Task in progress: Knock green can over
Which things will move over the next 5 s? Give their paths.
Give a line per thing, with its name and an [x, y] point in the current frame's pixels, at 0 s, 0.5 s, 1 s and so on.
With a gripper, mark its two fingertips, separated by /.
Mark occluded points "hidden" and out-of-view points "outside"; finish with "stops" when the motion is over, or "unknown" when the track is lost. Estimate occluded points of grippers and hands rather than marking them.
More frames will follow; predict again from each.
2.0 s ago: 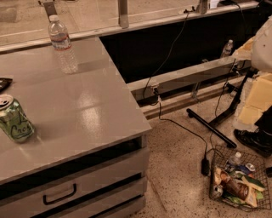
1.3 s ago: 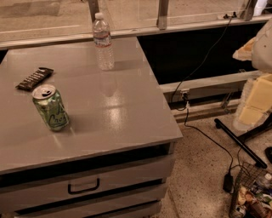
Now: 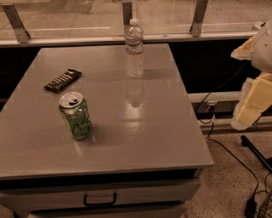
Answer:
robot gripper: [238, 126]/[232, 55] [237, 125]/[233, 53] [231, 120]/[232, 48] [220, 113]/[232, 46] [201, 117]/[217, 54] [184, 116]/[202, 54] [180, 116]/[198, 54] [159, 125]/[182, 68] [137, 134]/[165, 80] [116, 142]/[147, 87] [104, 146]/[135, 89]

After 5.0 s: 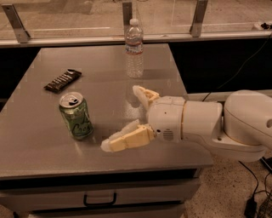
green soda can: [76, 116] [76, 116] [76, 116] [76, 116] [76, 116] [76, 116] [73, 114] [74, 110] [80, 99] [94, 94] [110, 93]
robot gripper: [104, 146]/[135, 89] [96, 146]/[130, 91] [88, 145]/[122, 92] [79, 144]/[112, 91] [68, 142]/[99, 88] [58, 137]/[84, 90] [52, 127]/[64, 97] [55, 122]/[65, 95] [63, 111]/[71, 86] [80, 109]/[84, 86] [100, 110]/[100, 86]

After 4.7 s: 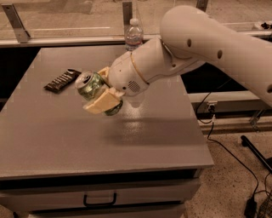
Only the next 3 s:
green soda can: [99, 93] [116, 93] [128, 93] [135, 95] [137, 100] [137, 109] [137, 119]
robot gripper: [85, 109]/[88, 86] [107, 110]/[106, 87] [124, 112]/[120, 88] [135, 115]/[130, 91] [140, 120]/[133, 96] [140, 130]/[133, 105] [140, 139]/[133, 114]

